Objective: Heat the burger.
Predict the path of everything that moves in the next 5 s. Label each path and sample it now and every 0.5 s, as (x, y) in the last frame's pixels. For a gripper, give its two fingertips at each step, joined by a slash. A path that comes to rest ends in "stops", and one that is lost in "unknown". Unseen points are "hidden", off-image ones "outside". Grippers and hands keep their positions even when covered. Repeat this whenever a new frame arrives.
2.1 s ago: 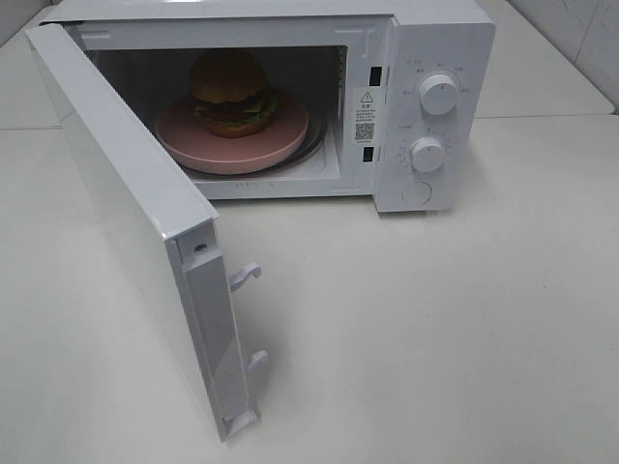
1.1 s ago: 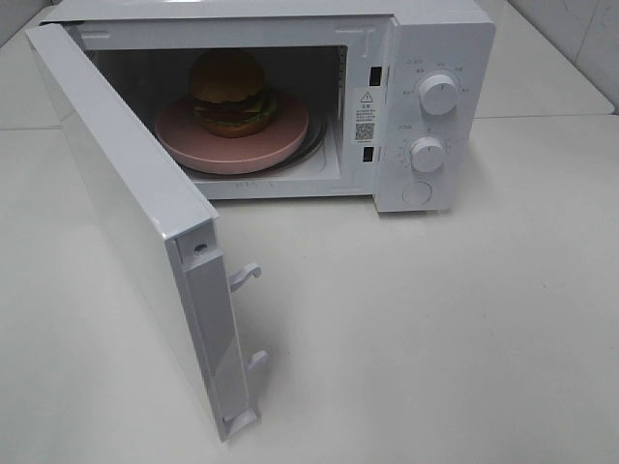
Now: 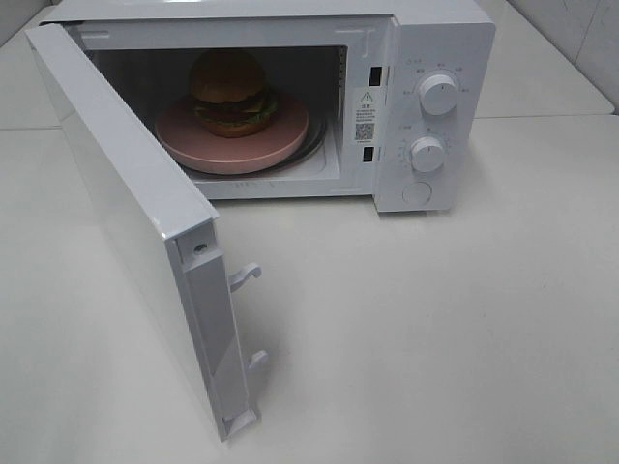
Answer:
white microwave door: (141, 218) (141, 218) (141, 218) (141, 218) (141, 218) (141, 218) (141, 218) (141, 218) (186, 192) (222, 132) (226, 123)
left gripper: outside outside outside outside outside outside outside (8, 104)/(0, 102) (68, 124)/(34, 119) (146, 113)/(96, 107) (191, 108)/(135, 101)

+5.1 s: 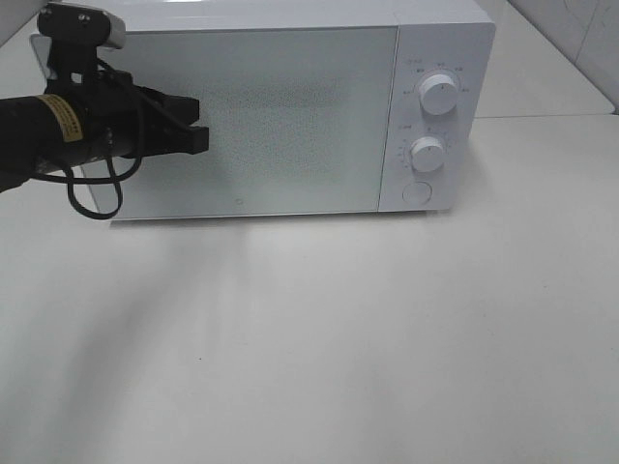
left gripper: (196, 107)/(140, 101) (255, 113)/(194, 105) (309, 119)/(245, 108) (344, 116)/(279, 105) (364, 109)/(297, 98) (398, 136)/(319, 125) (406, 236)/(314, 211) (337, 296)/(239, 256) (223, 234)/(126, 215) (137, 199)/(38, 195) outside

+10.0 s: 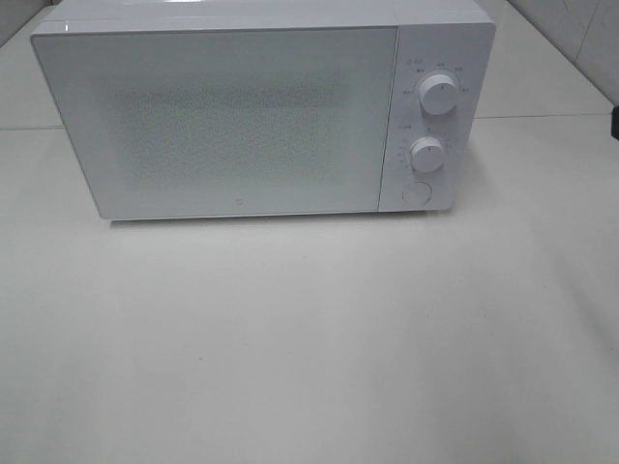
right gripper: (612, 122)/(617, 116) (545, 123)/(584, 108) (497, 127)/(545, 119) (452, 166)/(512, 172) (427, 182)/(495, 189) (420, 187)/(485, 194) (399, 157)/(462, 164) (391, 159)/(457, 163) (386, 159)/(453, 160) (391, 150)/(454, 154) (390, 160)/(452, 160)

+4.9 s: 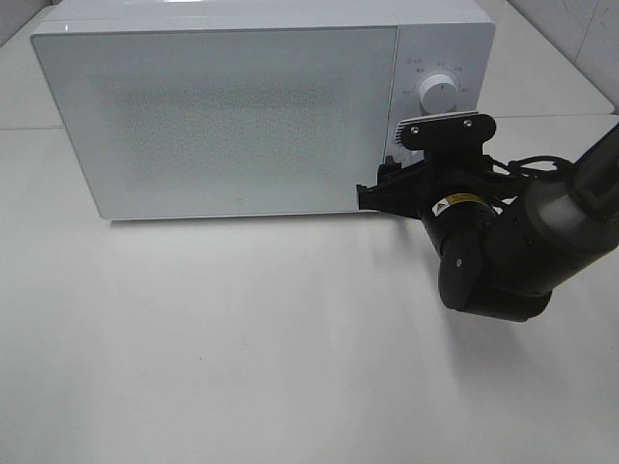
right gripper: (389, 160)/(453, 160) (396, 157)/(449, 158) (403, 155)/(446, 156) (409, 150)/(443, 157) (413, 144)/(440, 162) (422, 138)/(430, 171) (427, 137)/(424, 172) (428, 137)/(424, 173) (433, 135)/(427, 176) (437, 132)/(430, 179) (441, 128)/(432, 181)

